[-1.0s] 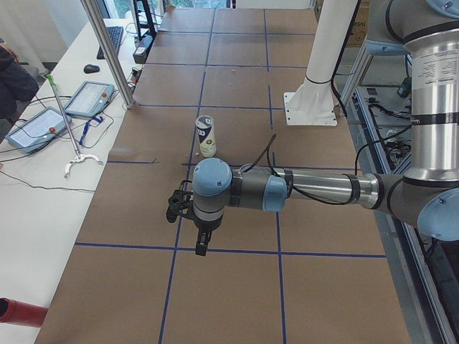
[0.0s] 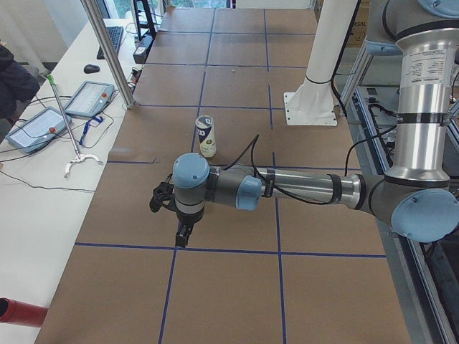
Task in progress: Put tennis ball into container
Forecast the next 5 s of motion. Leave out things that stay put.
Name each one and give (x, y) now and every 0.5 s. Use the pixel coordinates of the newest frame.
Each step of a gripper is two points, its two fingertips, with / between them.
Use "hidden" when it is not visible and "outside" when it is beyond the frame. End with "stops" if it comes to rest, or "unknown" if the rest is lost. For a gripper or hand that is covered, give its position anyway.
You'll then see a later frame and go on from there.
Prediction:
yellow tennis ball: hidden (198, 196) (198, 196) (198, 196) (198, 196) (198, 196) (198, 196) (198, 196) (197, 192) (191, 176) (188, 152)
robot's left gripper: (184, 243)/(195, 219) (179, 232)/(189, 209) (182, 200)/(185, 180) (188, 198)/(191, 180) (189, 204)/(192, 186) (189, 204)/(192, 186) (191, 203)/(194, 186) (197, 205)/(200, 188) (198, 206)/(201, 190) (195, 190)/(198, 178) (183, 151)/(184, 139)

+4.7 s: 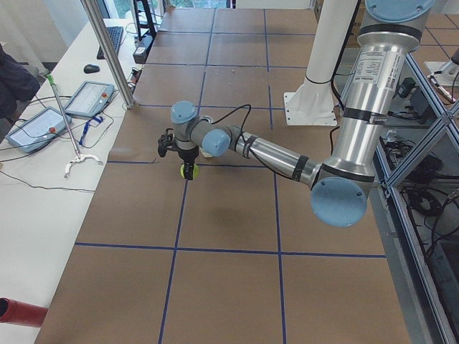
yellow tennis ball: (189, 171) (187, 141) (186, 113) (196, 112) (199, 113) (201, 117) (203, 122) (204, 126) (204, 126) hidden hidden
robot's left gripper: (189, 177)/(191, 165) (180, 138)/(181, 126) (189, 121)/(188, 111) (198, 120)/(197, 110) (201, 121)/(200, 111) (202, 122)/(201, 112) (203, 123)/(202, 113) (206, 125)/(204, 111) (206, 124)/(205, 109) (200, 132)/(202, 117) (183, 173)/(191, 155)

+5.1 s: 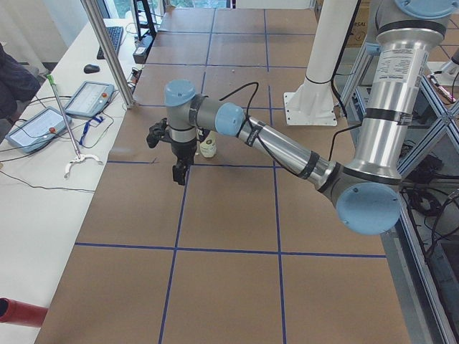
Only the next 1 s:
robot's left gripper: (182, 185)/(191, 166) (209, 251)/(215, 226) (217, 261)/(221, 235)

